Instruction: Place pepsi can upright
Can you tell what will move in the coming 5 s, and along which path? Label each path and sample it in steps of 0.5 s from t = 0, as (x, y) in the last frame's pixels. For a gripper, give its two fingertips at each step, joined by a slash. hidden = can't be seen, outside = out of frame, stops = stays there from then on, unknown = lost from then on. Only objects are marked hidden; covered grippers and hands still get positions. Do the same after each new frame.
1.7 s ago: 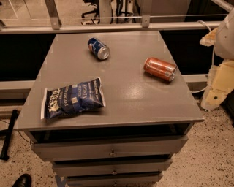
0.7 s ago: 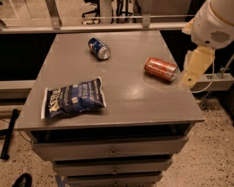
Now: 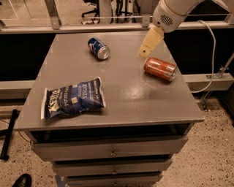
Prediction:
robot gripper: (141, 56)/(154, 19) (136, 55)/(151, 18) (118, 47)/(137, 17) (95, 39)/(119, 16) (79, 37)/(105, 18) (78, 42)/(106, 24) (79, 45)/(109, 29) (80, 48)/(111, 34) (78, 50)/(109, 34) (77, 53)/(107, 34) (78, 56)/(107, 37)

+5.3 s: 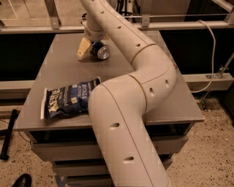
blue pepsi can: (99, 49) (99, 49) (99, 49) (99, 49) (100, 47) (102, 42) (104, 32) (109, 19) (120, 7) (122, 8) (122, 11)
robot gripper: (79, 58)/(107, 38) (81, 58)/(109, 38) (81, 57)/(109, 38) (83, 57)/(110, 40) (88, 53)/(108, 41) (92, 45)/(107, 37) (94, 34)/(109, 27) (98, 18)/(112, 13) (108, 1)/(121, 0) (111, 3)/(123, 0) (110, 6)/(122, 1)

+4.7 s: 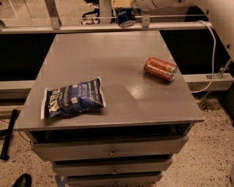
blue pepsi can: (123, 9) (122, 12) (120, 16) (110, 37) (106, 43) (105, 43) (104, 47) (105, 53) (108, 60) (111, 66) (116, 69)
robot gripper: (112, 4)/(123, 0) (110, 7)/(121, 2) (108, 11)/(119, 4) (98, 35)/(110, 27) (94, 43)/(106, 35) (94, 42)/(107, 34) (93, 47)/(106, 37) (94, 54)/(107, 43) (98, 61)/(111, 50) (101, 67)/(114, 55) (106, 70)/(119, 58)

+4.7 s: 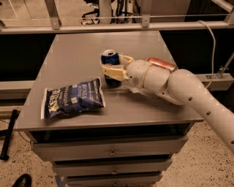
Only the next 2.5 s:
blue pepsi can: (112, 68) (118, 69) (124, 70) (128, 71) stops
robot gripper: (102, 69)/(115, 57) (108, 70)/(122, 59) (114, 72)/(129, 60) (120, 75)/(137, 60) (125, 82)/(148, 57) (128, 87)/(155, 56)

